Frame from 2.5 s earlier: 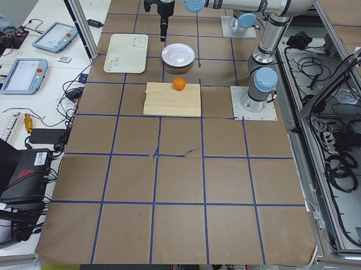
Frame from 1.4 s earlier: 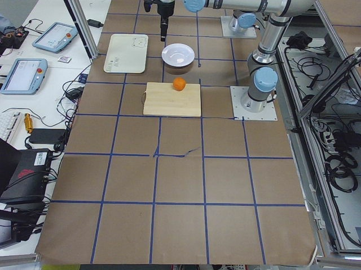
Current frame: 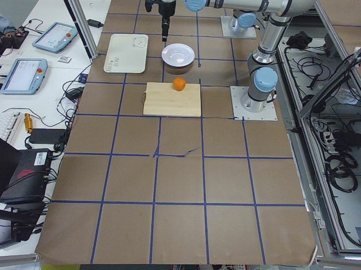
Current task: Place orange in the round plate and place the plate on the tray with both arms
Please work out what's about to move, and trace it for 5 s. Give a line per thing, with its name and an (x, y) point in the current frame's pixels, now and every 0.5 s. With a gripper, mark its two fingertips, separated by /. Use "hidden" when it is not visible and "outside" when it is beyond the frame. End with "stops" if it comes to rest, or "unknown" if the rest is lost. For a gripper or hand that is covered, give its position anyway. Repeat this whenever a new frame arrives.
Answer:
orange: (179, 84) (179, 84) (179, 84) (179, 83) (178, 80) (177, 78) (178, 70) (180, 58) (178, 54) (172, 55) (172, 55)
robot's left gripper: (165, 43)/(166, 32) (170, 50)/(174, 40) (179, 71)/(186, 61) (178, 85)/(186, 77) (177, 89)/(185, 81) (176, 88)/(183, 82) (177, 72)/(181, 65) (184, 59)/(185, 52) (183, 58)/(183, 51) (178, 55)/(177, 46) (172, 47)/(171, 36)
robot's right gripper: outside outside outside outside outside outside outside outside outside outside (164, 3)/outside

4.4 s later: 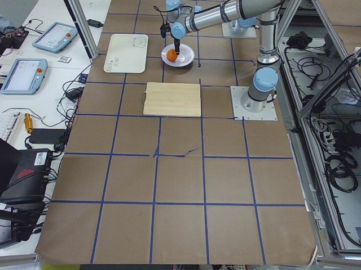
white round plate: (178, 55) (178, 55) (178, 55) (178, 55) (178, 55) (178, 55) (178, 55) (178, 55) (179, 55) (177, 55) (168, 50)
robot's left gripper: (179, 55)/(179, 46) (173, 50)/(172, 40) (171, 31)/(171, 20) (166, 31)/(167, 20) (162, 35)/(162, 24) stops
robot's right gripper: outside (163, 0)/outside (165, 15)/(168, 9) (170, 31)/(170, 26) (174, 41)/(173, 38) (174, 46)/(173, 45) (176, 49)/(174, 48) (178, 51)/(176, 50) (177, 53)/(176, 52) (175, 51)/(175, 51) (170, 48)/(170, 48)

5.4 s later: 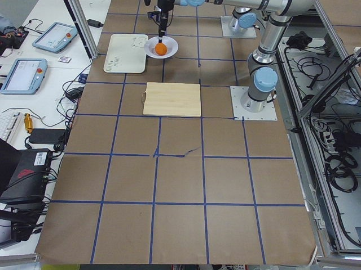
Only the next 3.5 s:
orange: (161, 49) (143, 51) (127, 53) stops
white round plate: (161, 47) (145, 49) (129, 51) stops
robot's right gripper: (159, 45)/(159, 45) (138, 48)/(139, 48) (131, 49)/(131, 49) (130, 49)/(131, 49) (127, 39)/(131, 38) (136, 21)/(140, 18) (149, 7)/(152, 2) (160, 0)/outside

